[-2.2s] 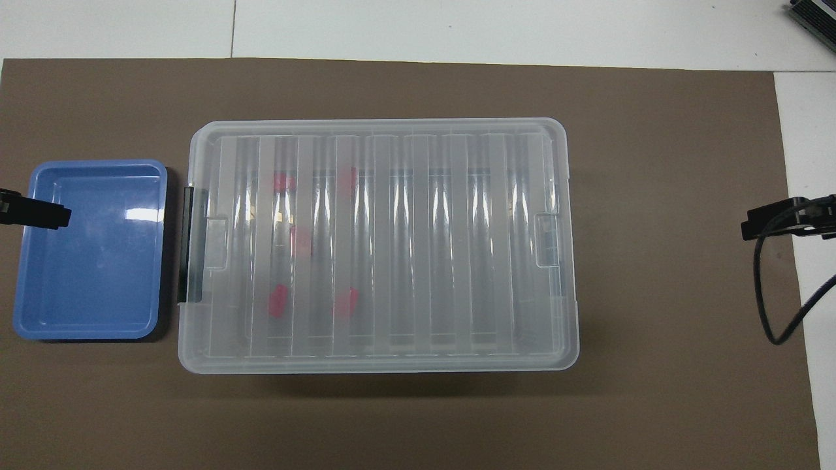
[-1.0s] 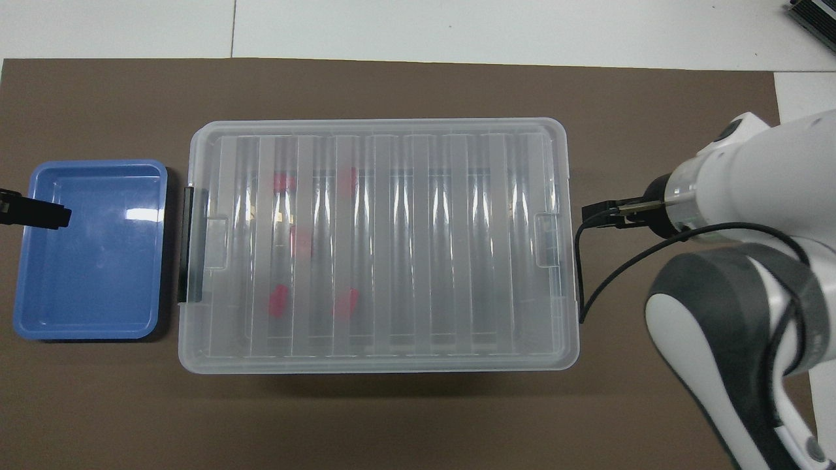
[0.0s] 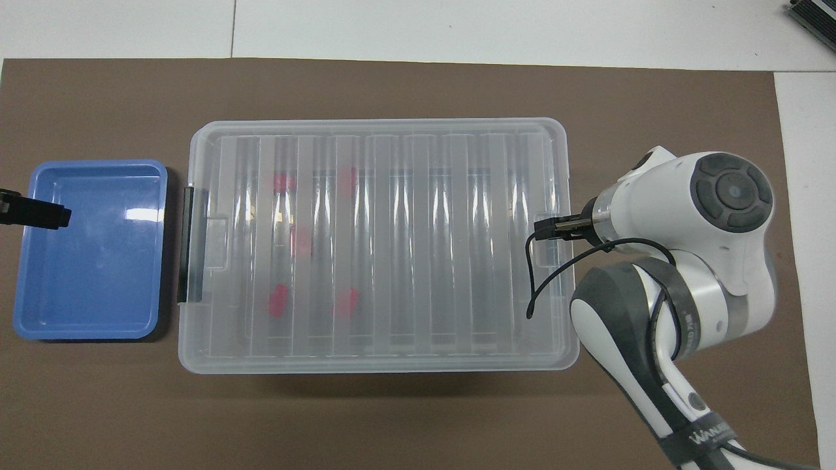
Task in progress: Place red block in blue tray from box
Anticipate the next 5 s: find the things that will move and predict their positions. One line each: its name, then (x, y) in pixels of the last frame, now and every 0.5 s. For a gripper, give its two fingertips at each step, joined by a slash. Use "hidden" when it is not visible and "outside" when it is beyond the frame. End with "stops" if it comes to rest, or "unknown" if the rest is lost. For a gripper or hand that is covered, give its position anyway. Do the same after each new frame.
clear plastic box lid: (380, 245) (390, 245) (408, 244) (427, 244) (444, 244) (458, 244) (472, 244) (485, 245) (496, 245) (507, 245) (518, 245)
robot's left gripper: (59, 216)/outside (59, 216)/outside (59, 216)/outside (59, 216)/outside (59, 216)/outside (59, 216)/outside (59, 216)/outside (59, 216)/outside (63, 217)/outside (137, 215)/(62, 211) (216, 219)/(143, 233)
robot's right gripper: (601, 229)/(548, 233) (612, 225)/(559, 228) (632, 221)/(578, 222) (654, 220)/(600, 219) (676, 223)/(622, 221) (689, 222)/(633, 222) (701, 223)/(644, 223) (714, 225)/(656, 225) (725, 226)/(667, 227) (742, 232)/(684, 231) (752, 233)/(693, 232)

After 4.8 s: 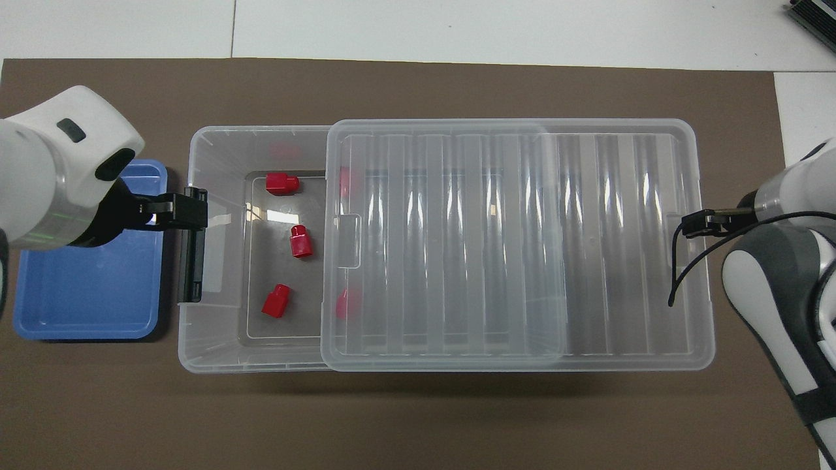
red block: (300, 242) (300, 242) (300, 242) (300, 242) (300, 242) hidden hidden hidden hidden (280, 228) (223, 226)
robot's left gripper: (193, 219)/(118, 222) (225, 212)/(157, 233) (259, 227)/(200, 250) (302, 230)/(251, 246) (307, 241)/(257, 252) (324, 242)/(278, 250) (324, 242)/(279, 249) (325, 243)/(283, 249) (311, 245)/(294, 247) (288, 229)/(268, 231) (252, 232)/(229, 232)
robot's right gripper: (749, 232)/(691, 232) (757, 234)/(698, 232) (762, 235)/(702, 233) (780, 231)/(716, 228) (822, 245)/(751, 238) (814, 244)/(743, 237) (804, 241)/(733, 236) stops

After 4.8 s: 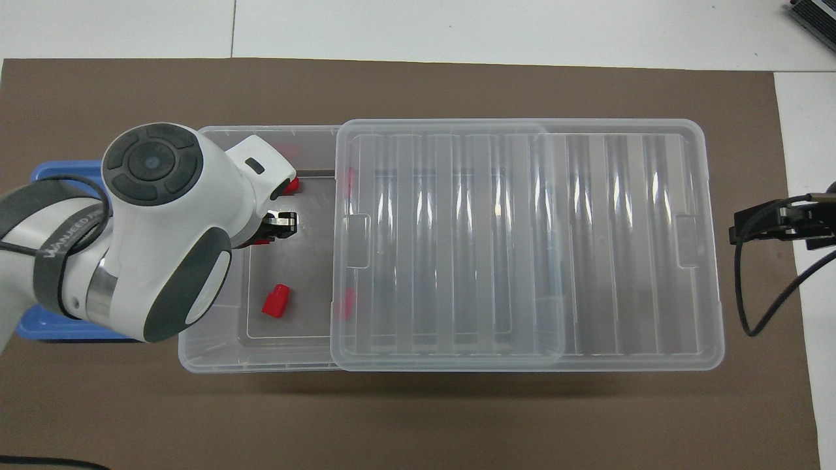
clear plastic box lid: (524, 245) (524, 245) (524, 245) (524, 245) (524, 245) (524, 245) (524, 245) (524, 245) (523, 245) (500, 244) (462, 245)
red block: (261, 230) (144, 218) (48, 217) (37, 223) (68, 226) (89, 226) (107, 230) (116, 231) stops
robot's left gripper: (268, 232)/(247, 233) (160, 225)/(136, 223) (40, 232)/(16, 227) (42, 236)/(20, 232) (83, 233)/(62, 234) (99, 233)/(80, 234) (115, 237)/(97, 238) (126, 236)/(109, 237) (134, 235)/(99, 238) (141, 236)/(94, 239) (124, 226)/(73, 229)
robot's right gripper: (807, 241)/(736, 236) (808, 241)/(737, 236) (810, 242)/(739, 236) (823, 237)/(752, 233) outside/(784, 222) (816, 214)/(785, 217) (759, 214)/(758, 214) (729, 214)/(729, 214) (710, 212)/(710, 212) (687, 208)/(687, 208) (646, 208)/(646, 208)

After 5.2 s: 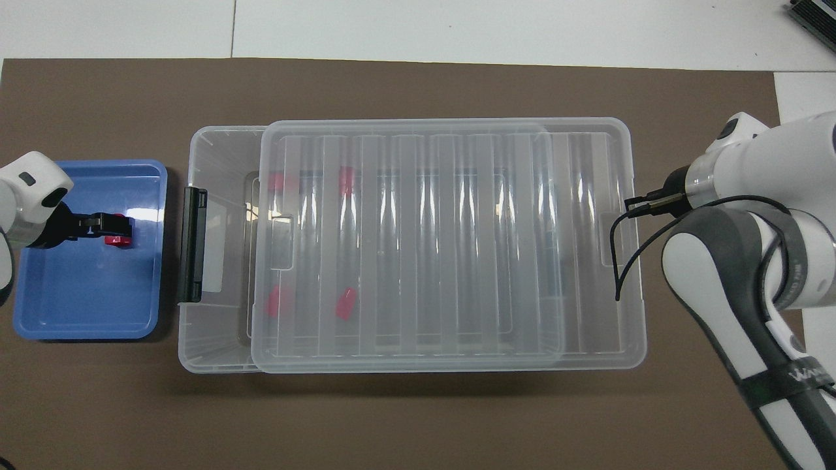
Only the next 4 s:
clear plastic box lid: (447, 245) (406, 245) (385, 245) stops
robot's left gripper: (124, 229)/(73, 233) (117, 234)/(62, 236) (100, 251)/(37, 249) (90, 256)/(26, 250) (74, 256)/(4, 247) (116, 237)/(45, 232) (133, 225)/(64, 227) (123, 226)/(51, 228) (117, 226)/(45, 229)
robot's right gripper: (634, 209)/(633, 209) (596, 210)/(595, 210) (577, 214)/(577, 214) (578, 213)/(578, 214) (641, 210)/(640, 210) (764, 225)/(720, 224) (804, 231)/(734, 229) stops

